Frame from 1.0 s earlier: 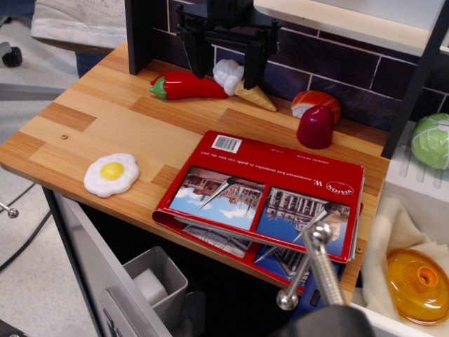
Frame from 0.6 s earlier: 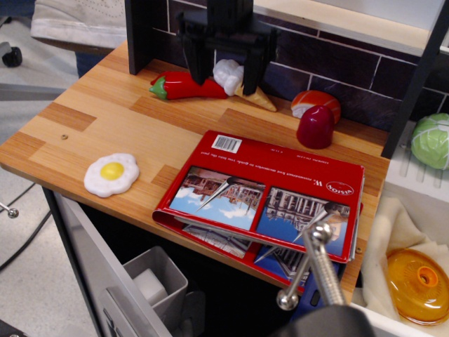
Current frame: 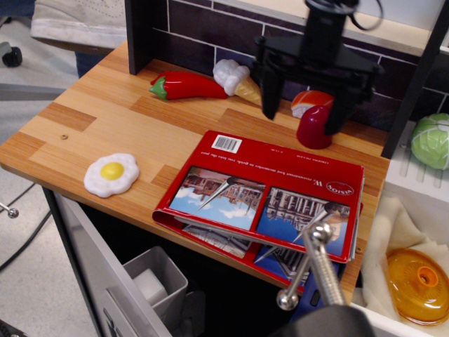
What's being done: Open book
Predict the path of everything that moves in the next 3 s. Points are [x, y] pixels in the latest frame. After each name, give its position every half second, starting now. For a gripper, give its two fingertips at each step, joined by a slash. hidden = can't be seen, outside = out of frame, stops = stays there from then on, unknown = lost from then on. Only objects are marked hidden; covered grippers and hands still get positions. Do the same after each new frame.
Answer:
red spiral-bound book: [264, 201] [264, 201] [264, 201] [262, 200] [260, 199] [250, 194] [214, 175]
black robot gripper: [269, 118]/[330, 134] [289, 152]/[347, 169] [309, 185]/[363, 204] [311, 188]/[363, 211] [300, 171]/[352, 199] [266, 143]/[316, 174] [142, 73]/[180, 98]

